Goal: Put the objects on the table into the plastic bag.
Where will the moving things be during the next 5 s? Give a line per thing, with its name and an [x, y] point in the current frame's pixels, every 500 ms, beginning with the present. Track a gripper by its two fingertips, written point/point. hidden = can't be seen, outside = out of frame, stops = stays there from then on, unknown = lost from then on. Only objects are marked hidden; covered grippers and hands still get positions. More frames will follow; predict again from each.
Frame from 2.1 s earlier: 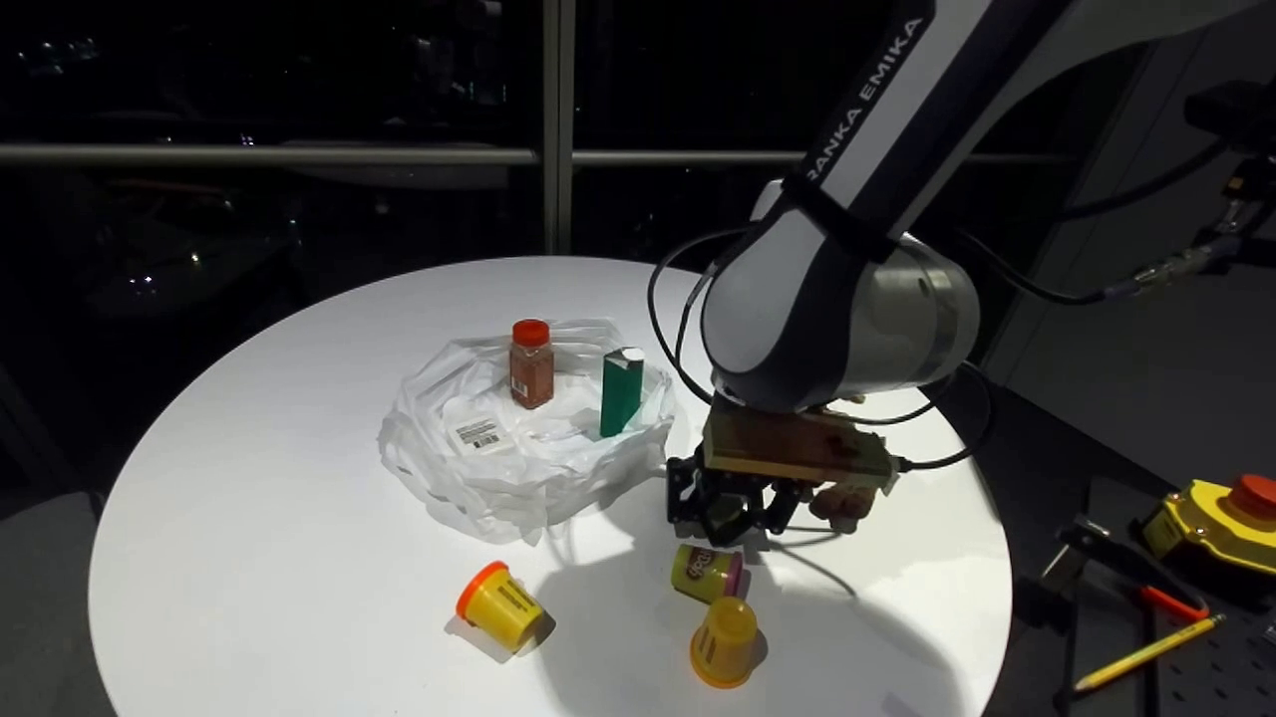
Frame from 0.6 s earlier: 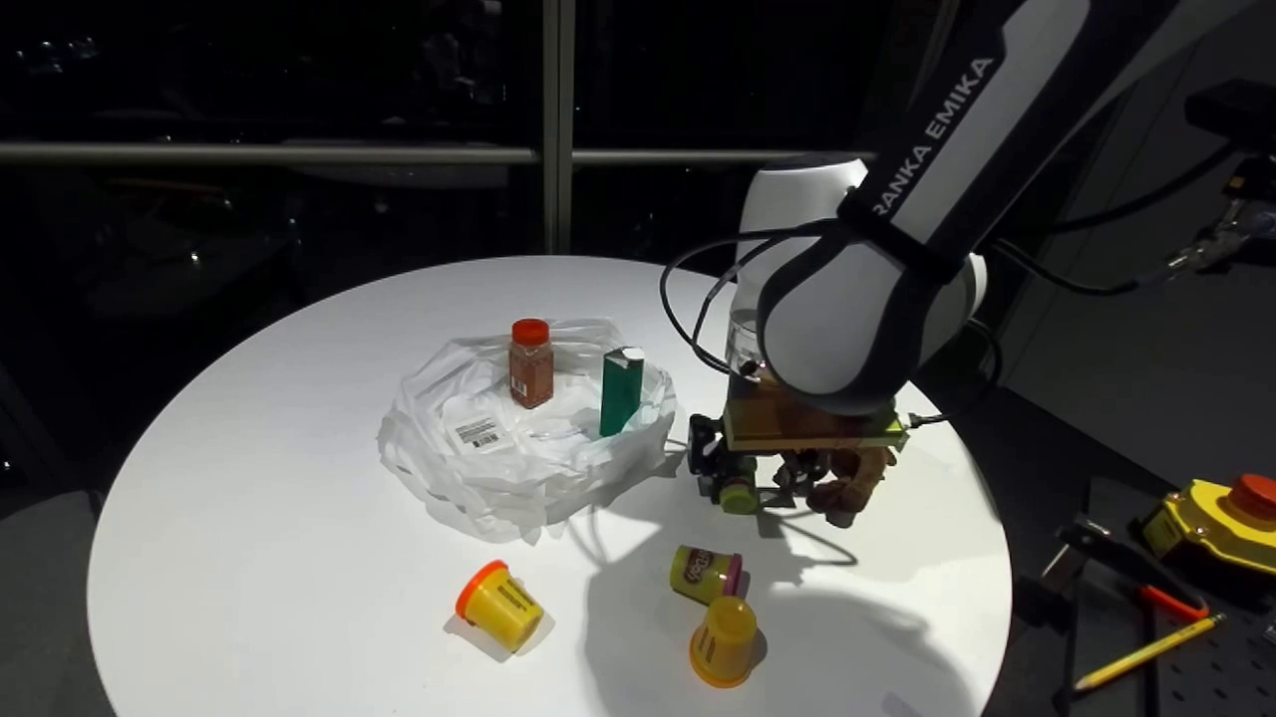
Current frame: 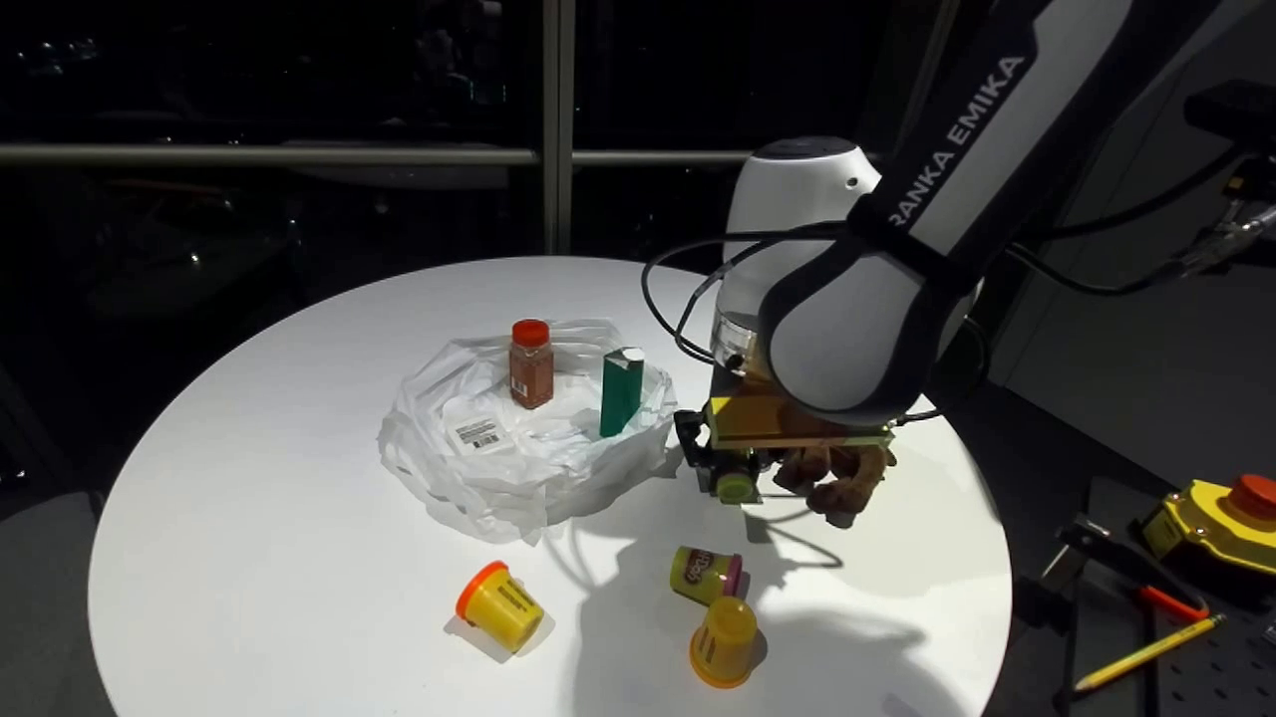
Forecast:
green Play-Doh tub with teal lid: [736, 480] [702, 435] [637, 411] [583, 412] [540, 417] [554, 423] [572, 416] stops
gripper: [747, 484]/[713, 486] [719, 442]/[683, 446] [637, 390]/[597, 399] [601, 374]/[565, 383] [565, 389]/[509, 404] [575, 409]/[495, 431] [640, 399]/[545, 414] [749, 393]/[646, 394] [846, 464]/[761, 487] [839, 483]/[782, 537] [760, 487]/[715, 554]

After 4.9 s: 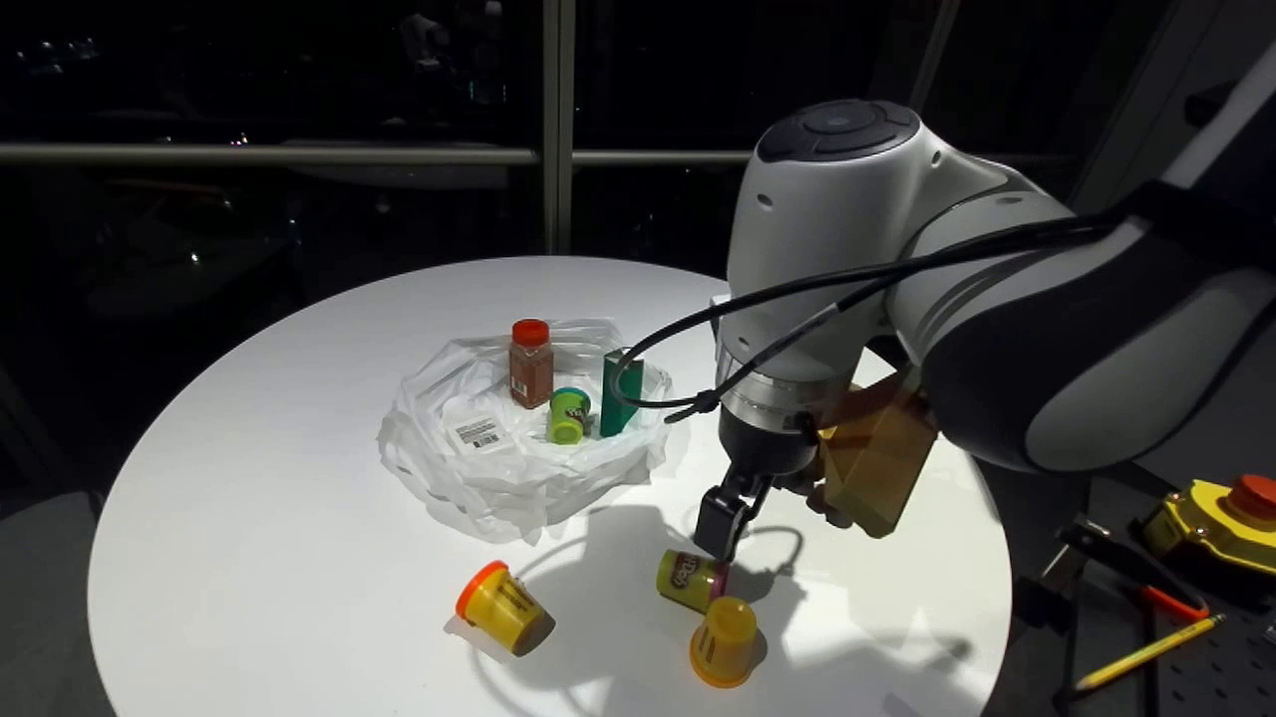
yellow Play-Doh tub with pink lid: [692, 582] [672, 587] [674, 580] [674, 573] [674, 566] [671, 551] [624, 418] [570, 349] [520, 402] [528, 417] [526, 414]
gripper: [768, 485]/[723, 552] [723, 472]/[677, 539] [684, 494]/[635, 569] [690, 537]/[647, 612] [675, 552]/[653, 586] [663, 532]/[641, 564] [619, 401]/[588, 426] [570, 327]/[538, 341] [529, 389]/[497, 402] [506, 387]/[436, 414] [498, 392]/[416, 420]

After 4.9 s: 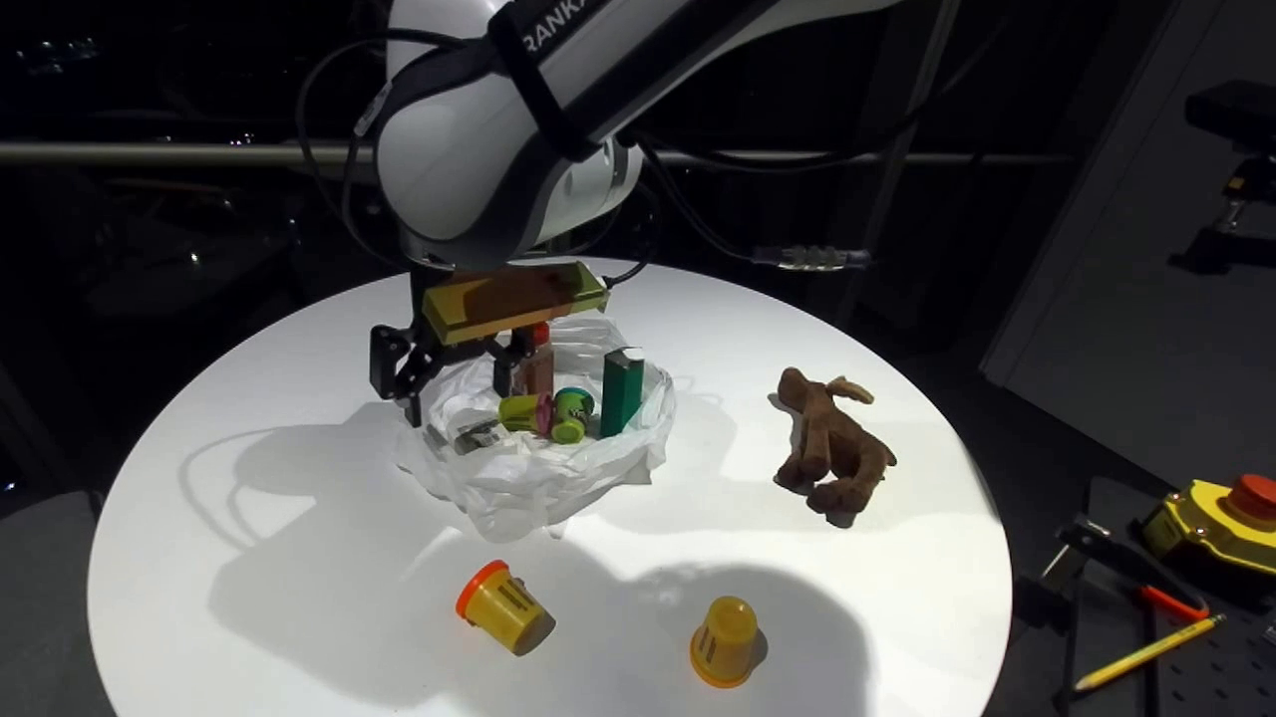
yellow tub with red-orange lid: [500, 605] [500, 605] [500, 605] [500, 605] [500, 605] [499, 603] [490, 588] [481, 574] [441, 466] [513, 389] [562, 378]
gripper: [499, 392]/[420, 419] [498, 409]/[397, 435] [565, 496]/[463, 543] [581, 539]/[490, 606] [580, 570]/[498, 649] [557, 581]/[478, 662] [529, 587]/[476, 642] [519, 582]/[482, 620] [464, 464]/[416, 492] [538, 333]/[498, 349] [582, 369]/[546, 383]

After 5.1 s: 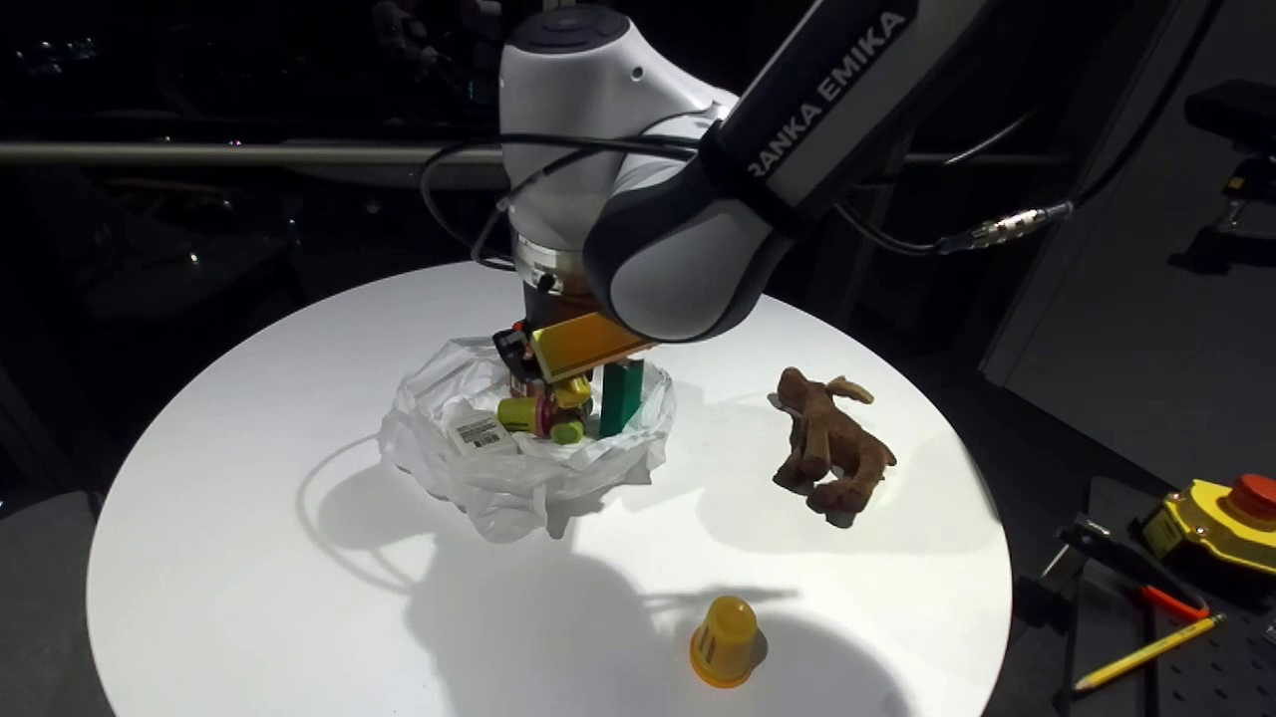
yellow tub with red-orange lid: [566, 384] [539, 408] [522, 402] [514, 399] stops
gripper: [583, 375]/[547, 388] [556, 404]/[521, 416] [538, 387]/[503, 397] [538, 381]/[493, 395] [560, 390]/[490, 415] [542, 330]/[452, 354] [626, 355]/[528, 375] [732, 461]/[633, 478] [769, 526]/[670, 539] [786, 584]/[690, 602] [782, 626]/[688, 662]

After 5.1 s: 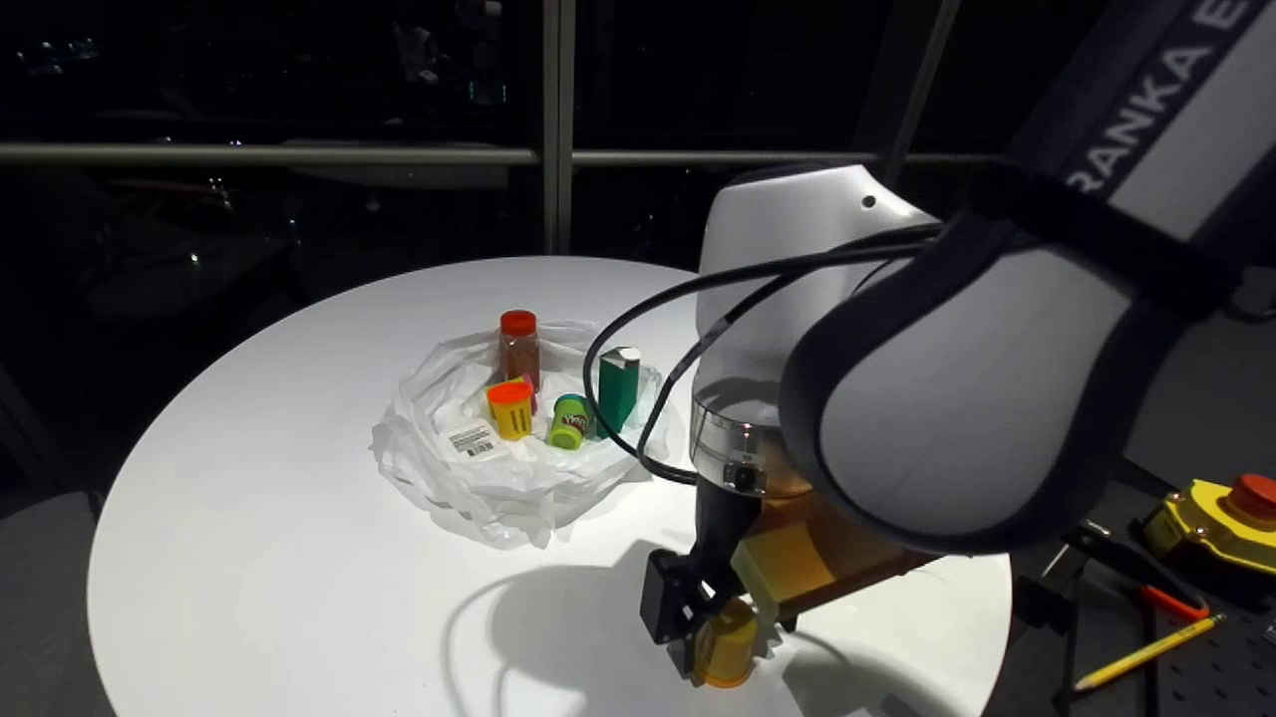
yellow tub with amber lid: [724, 641] [727, 641] [726, 636] [666, 501] [625, 421] [592, 359] [562, 346] [565, 388] stops
gripper: [780, 624]/[688, 662] [761, 623]/[695, 656] [743, 627]/[698, 649] [693, 515]/[647, 530] [612, 333]/[566, 338] [603, 323]/[565, 328] [580, 327]/[534, 333] [568, 316]/[493, 326] [607, 305]/[526, 311] [767, 320]/[684, 323] [918, 383]/[840, 395]

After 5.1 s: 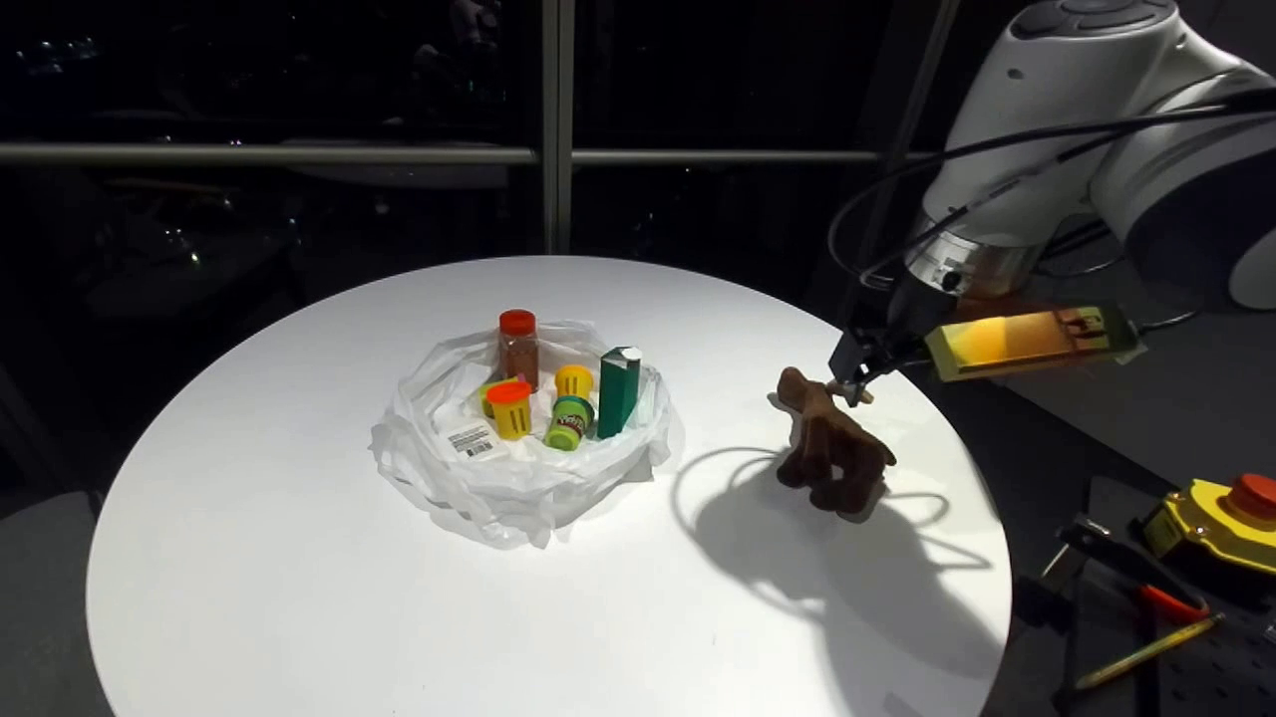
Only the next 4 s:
brown plush animal: [831, 446] [831, 446] [831, 446] [831, 446] [827, 444] [779, 339] [682, 227] [601, 210] [579, 263]
gripper: [928, 388]/[851, 400] [912, 396]/[845, 401] [870, 404]/[809, 408] [853, 416]/[796, 418] [824, 417]/[800, 417] [775, 312]/[767, 312] [678, 195]/[669, 194] [597, 157]/[585, 155] [584, 236]/[574, 235]

